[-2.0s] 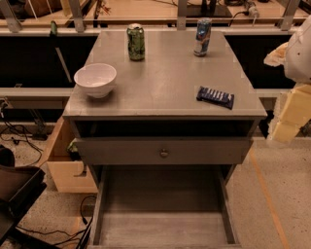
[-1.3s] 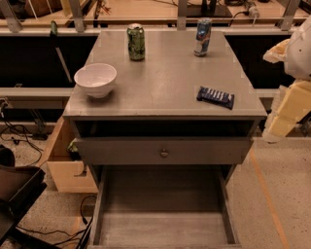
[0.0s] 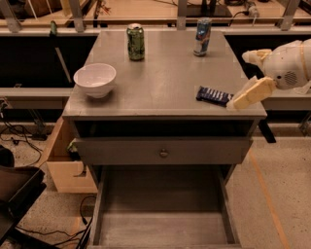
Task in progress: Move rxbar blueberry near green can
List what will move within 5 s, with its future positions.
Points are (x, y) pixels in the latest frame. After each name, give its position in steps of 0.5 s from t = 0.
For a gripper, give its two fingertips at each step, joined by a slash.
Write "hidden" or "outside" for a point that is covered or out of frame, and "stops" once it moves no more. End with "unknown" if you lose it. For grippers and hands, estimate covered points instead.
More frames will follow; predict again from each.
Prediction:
robot gripper with yellow fingers: (228, 107)/(243, 56) (221, 109)/(237, 61) (219, 109)/(237, 65) (218, 106)/(235, 65) (215, 108)/(230, 69) (212, 115)/(224, 79) (209, 116)/(220, 82) (209, 116)/(218, 84) stops

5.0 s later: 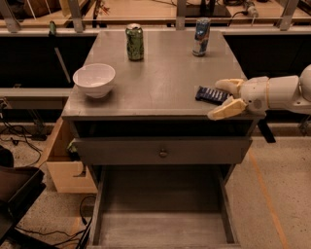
robot gripper with yellow fingers: (208, 116)/(216, 85) (209, 117)/(218, 83) (210, 119)/(225, 79) (210, 118)/(226, 79) (208, 116)/(226, 78) (207, 112)/(226, 79) (205, 110)/(222, 80) (202, 107)/(215, 83) (202, 102)/(211, 85) (203, 100)/(208, 88) (203, 100)/(208, 88)

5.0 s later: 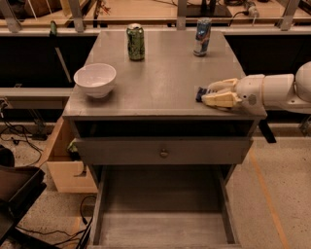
dark blue rxbar blueberry bar: (215, 98) (219, 74) (220, 45) (216, 31) (214, 27) (201, 27) (185, 29) (174, 35) (166, 42) (161, 47) (161, 47)
robot gripper with yellow fingers: (203, 100)/(208, 88) (206, 75)/(213, 64) (205, 43)/(213, 35) (201, 28)/(209, 22) (199, 24)/(207, 19) (188, 24)/(195, 20) (173, 25)/(179, 22) (161, 32)/(167, 28) (153, 40)/(158, 36) (148, 46)/(153, 41) (148, 46)/(153, 41)

